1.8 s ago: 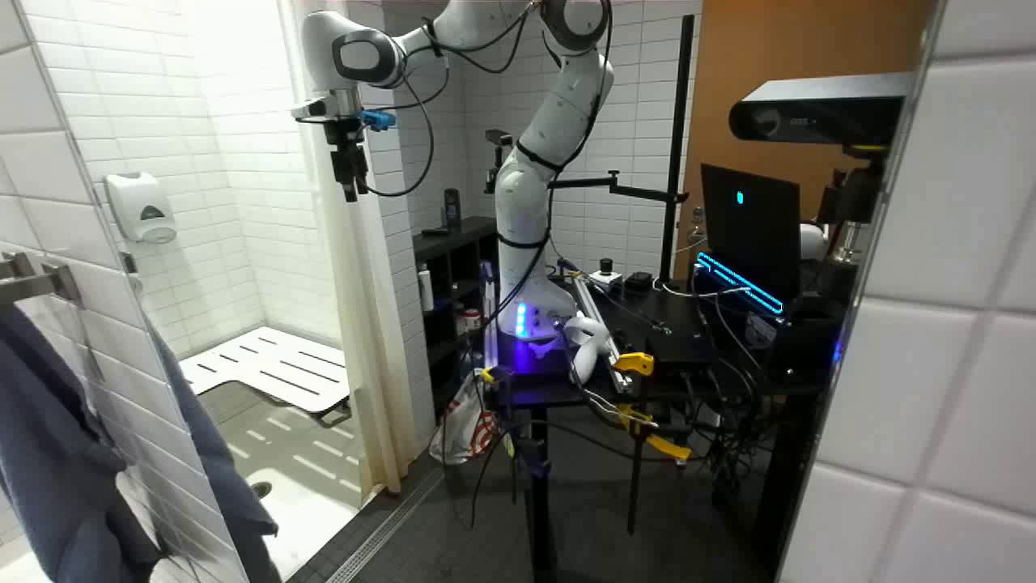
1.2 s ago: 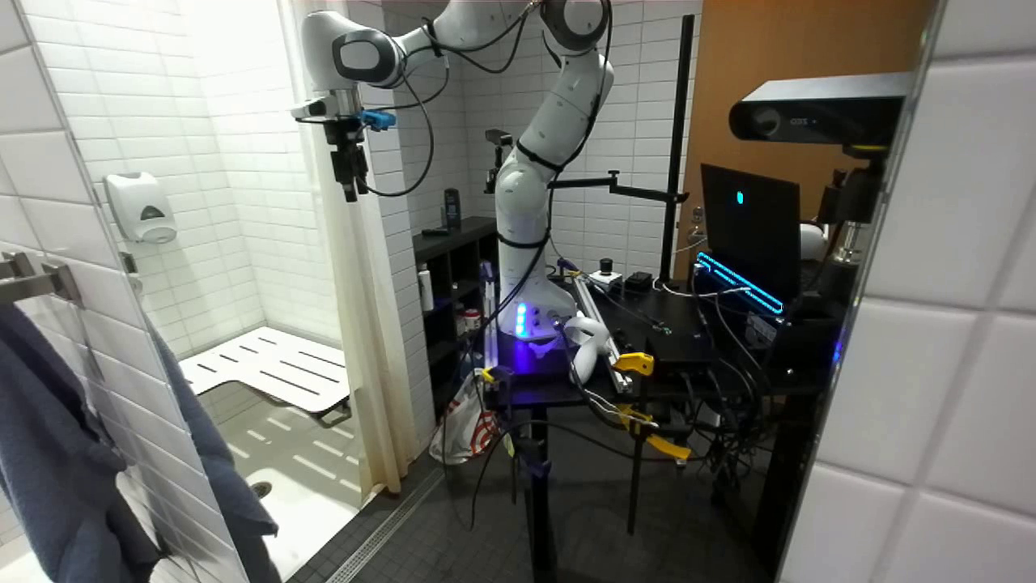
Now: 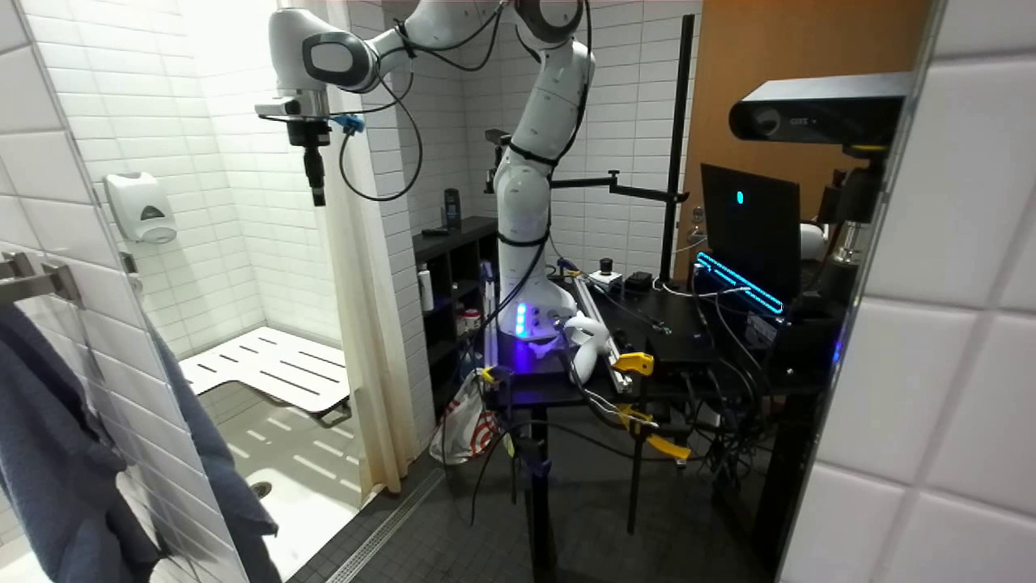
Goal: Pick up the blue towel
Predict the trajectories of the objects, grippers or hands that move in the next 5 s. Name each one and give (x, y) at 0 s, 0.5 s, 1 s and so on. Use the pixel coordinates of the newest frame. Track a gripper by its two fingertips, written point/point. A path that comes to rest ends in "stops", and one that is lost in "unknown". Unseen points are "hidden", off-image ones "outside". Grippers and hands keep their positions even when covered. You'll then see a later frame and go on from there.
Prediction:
black robot gripper: (319, 206)/(322, 201) (305, 181)/(308, 175) (290, 156)/(294, 149) (288, 155)/(291, 150) (293, 169)/(295, 164) (295, 173)/(296, 168) stops

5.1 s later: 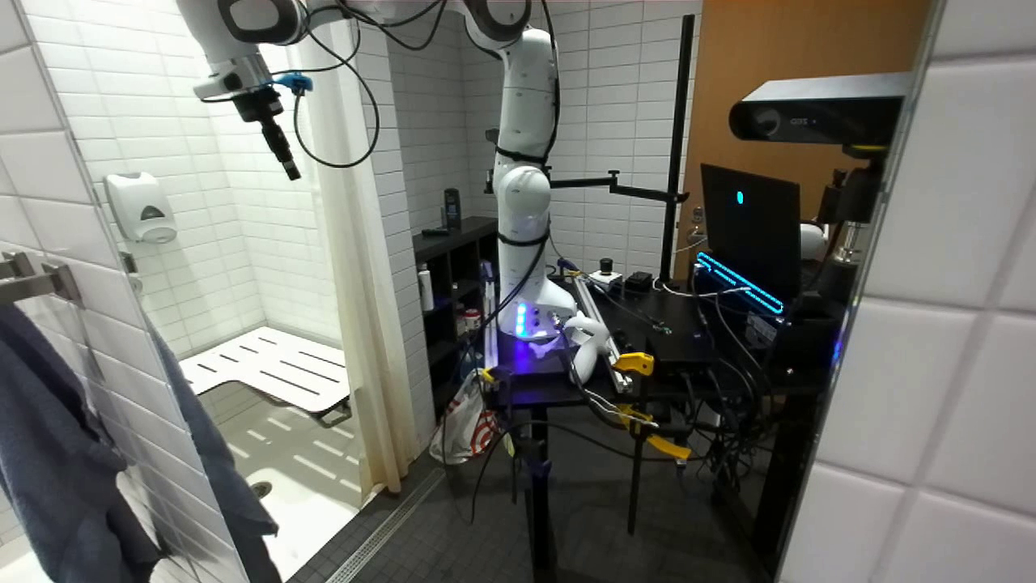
black robot gripper: (295, 180)/(296, 175) (279, 233)/(284, 228) (236, 239)/(249, 239) (197, 247)/(223, 246) (167, 266)/(207, 257) (131, 277)/(182, 263) (104, 271)/(139, 259) (92, 264)/(107, 250) (82, 250)/(94, 236) (89, 244)/(102, 231) (108, 243)/(124, 234)

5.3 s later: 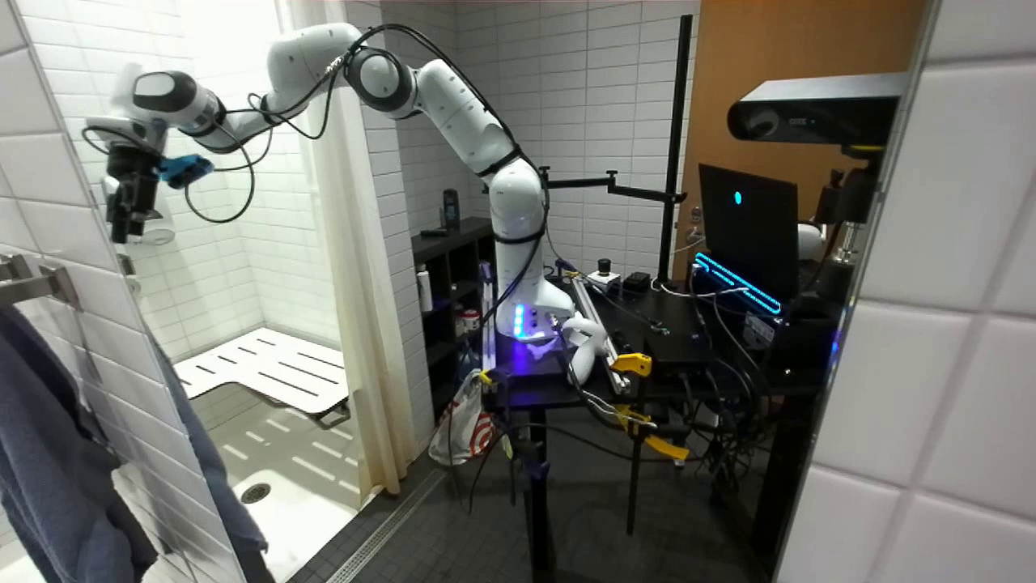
black robot gripper: (118, 243)/(136, 235) (163, 267)/(184, 253) (151, 295)/(178, 280) (146, 302)/(178, 285) (141, 308)/(178, 291) (133, 303)/(172, 286) (125, 296)/(164, 279) (116, 294)/(154, 277) (107, 309)/(134, 293) (111, 307)/(132, 294) (115, 305)/(130, 295)

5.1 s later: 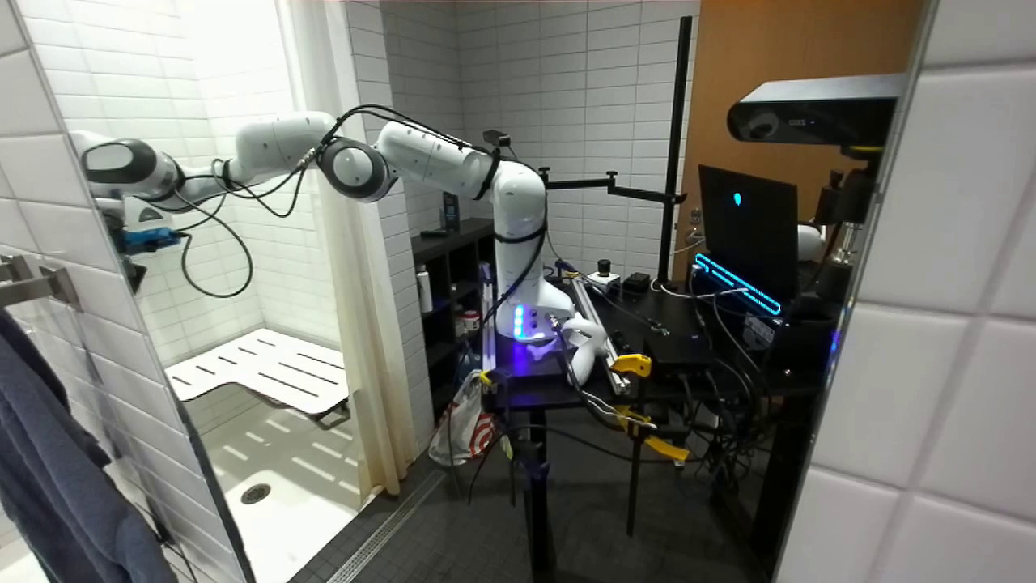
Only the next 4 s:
blue towel: (136, 460) (144, 451) (146, 427) (135, 363) (127, 282) (172, 232) (241, 236) (257, 252) (267, 262)
black robot gripper: (117, 304)/(129, 295) (128, 290)/(134, 286) (121, 269)/(127, 264) (98, 200)/(104, 195) (86, 116)/(92, 113) (134, 73)/(140, 70) (202, 101)/(209, 98) (227, 111)/(233, 108) (241, 117)/(248, 113)

